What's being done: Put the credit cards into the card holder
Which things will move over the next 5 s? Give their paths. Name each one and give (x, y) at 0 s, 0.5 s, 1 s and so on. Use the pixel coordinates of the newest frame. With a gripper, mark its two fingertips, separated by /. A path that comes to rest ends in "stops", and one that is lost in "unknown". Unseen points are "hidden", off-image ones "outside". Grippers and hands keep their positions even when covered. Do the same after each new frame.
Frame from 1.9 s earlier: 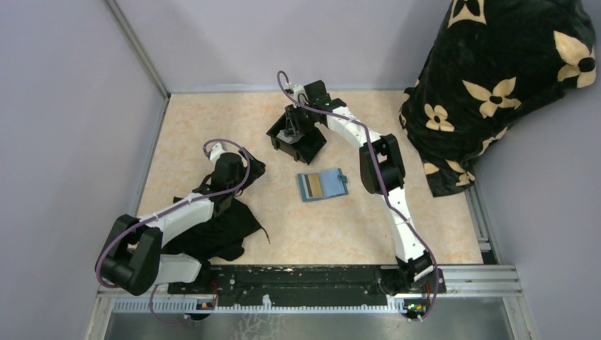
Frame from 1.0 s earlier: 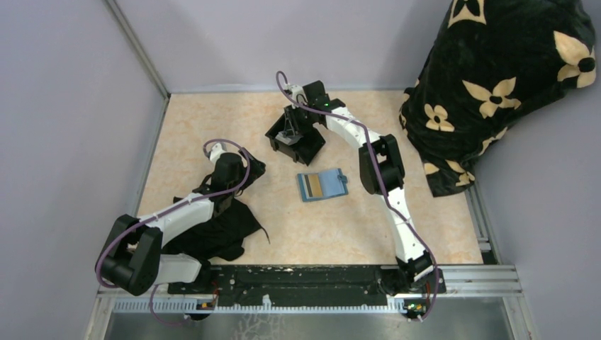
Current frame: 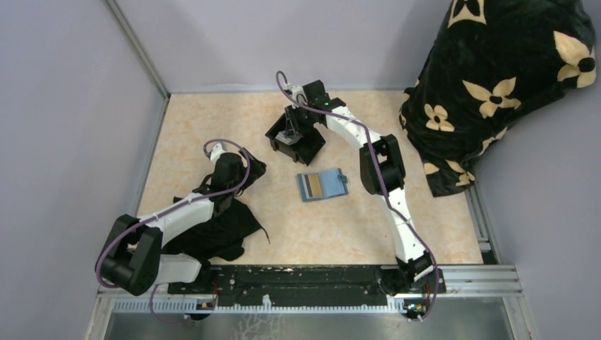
silver credit card: (289, 136) (289, 137) (289, 137) (289, 137) (294, 133) (300, 128) stops
black open box: (295, 139) (295, 139) (295, 140) (295, 140) (300, 137) (305, 132) stops
stack of grey cards: (288, 138) (288, 138) (288, 138) (288, 138) (293, 134) (300, 129) stops
robot's left gripper: (246, 178)/(263, 164) (249, 180)/(266, 166) (259, 168)/(275, 154) (262, 161)/(278, 148) (262, 160)/(278, 146) stops
robot's right gripper: (284, 136)/(288, 135) (284, 139)/(291, 135) (284, 136)/(286, 135) (286, 136)/(288, 136) (292, 131)/(293, 130) (300, 125)/(301, 125) (305, 120)/(306, 119) (310, 118)/(310, 117) stops

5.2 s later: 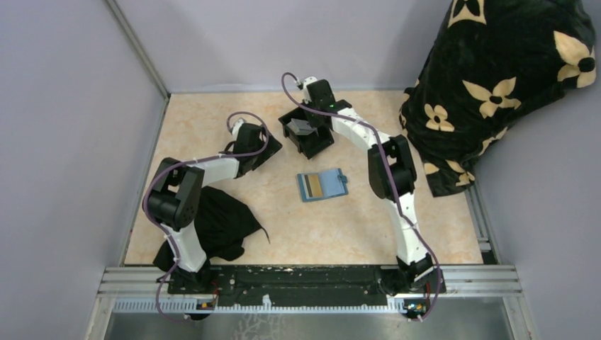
silver credit card: (303, 125) hidden (315, 151) (304, 177) (301, 186) (299, 188) (300, 187) (300, 182) (312, 182) stops
robot's left gripper: (262, 158)/(279, 144) (258, 155)/(275, 143) (270, 159)/(283, 159) (285, 172)/(294, 178) (291, 178)/(296, 184) (295, 182)/(297, 185) (296, 185)/(296, 185) (297, 181)/(297, 181) (308, 181)/(308, 181) stops
robot's right gripper: (313, 120)/(314, 120) (321, 110)/(321, 110) (317, 144)/(318, 143) (307, 169)/(307, 169) (302, 180)/(302, 180) (300, 179)/(301, 179) (303, 178)/(303, 178) (306, 171)/(310, 169) (320, 164)/(324, 163) (329, 164)/(330, 164) (329, 166)/(329, 166)

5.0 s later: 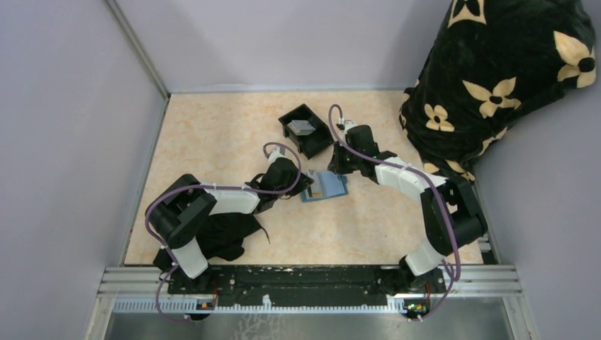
robot's right gripper: (329, 167)/(329, 167) (329, 173)/(330, 173) (329, 175)/(330, 175) (330, 178)/(330, 178) (334, 178)/(334, 178) (337, 178)/(337, 178) (337, 177)/(338, 176) (339, 176)/(339, 176) (354, 176)/(355, 176) stops

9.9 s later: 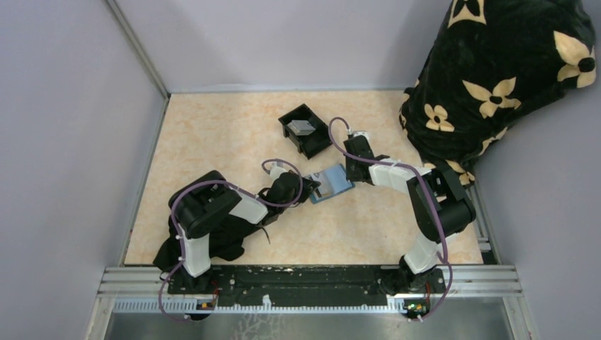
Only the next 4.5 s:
silver credit card: (321, 184) (322, 184) (324, 184) (324, 184) (325, 184) (328, 186) (329, 187) stops
robot's left gripper: (319, 183)/(319, 183) (322, 183)/(322, 183) (323, 184)/(323, 184) (322, 183)/(322, 183) (322, 183)/(322, 183) (328, 184)/(328, 184) (328, 187)/(329, 186) (326, 190)/(331, 185) (327, 191)/(336, 185) (331, 190)/(340, 185)

